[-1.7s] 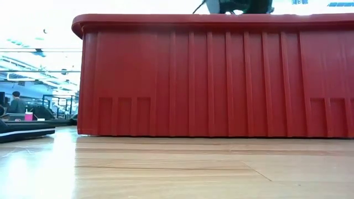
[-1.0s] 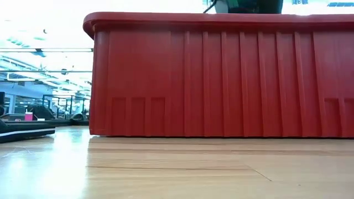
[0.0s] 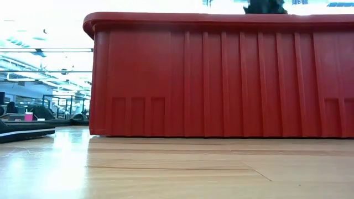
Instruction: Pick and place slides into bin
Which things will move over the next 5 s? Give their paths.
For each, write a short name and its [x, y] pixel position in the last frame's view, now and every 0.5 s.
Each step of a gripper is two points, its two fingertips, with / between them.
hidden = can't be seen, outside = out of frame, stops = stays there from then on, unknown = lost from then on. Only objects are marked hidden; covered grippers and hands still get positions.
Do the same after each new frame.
black slide with white stripe: [17, 132] [17, 132] [17, 132] [17, 132] [17, 132] [17, 132] [15, 122] hidden [155, 1] hidden hidden
robot's left gripper: outside outside outside outside outside outside outside outside outside [166, 9]/[166, 9] [199, 60]/[199, 60]
robot's right gripper: [240, 42]/[245, 43] outside outside outside outside outside outside outside outside outside outside

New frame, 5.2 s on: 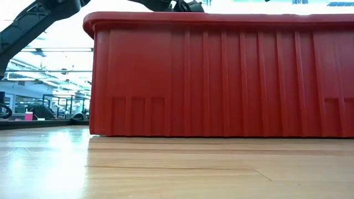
robot's left gripper: [204, 62]/[204, 62] [210, 66]/[211, 66] [209, 57]/[213, 43] [151, 3]/outside outside outside outside outside outside outside [153, 16]/[153, 16]

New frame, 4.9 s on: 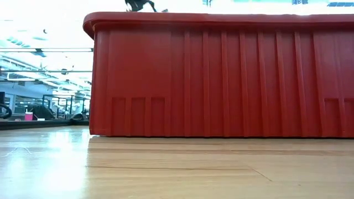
robot's left gripper: [144, 2]/[144, 2] [170, 50]/[170, 50] [177, 73]/[177, 73] [180, 80]/[180, 80] [180, 75]/[181, 71] [177, 73]/[180, 61] [166, 27]/[163, 17] outside [125, 16]/[125, 16] [125, 26]/[125, 26] [125, 25]/[125, 25]
robot's right gripper: outside outside [255, 10]/[255, 10] [264, 13]/[264, 13] [268, 15]/[268, 15] [268, 15]/[268, 15] [271, 10]/[271, 10] [280, 18]/[280, 18] [278, 35]/[278, 35] [277, 29]/[277, 29] [277, 28]/[277, 28]

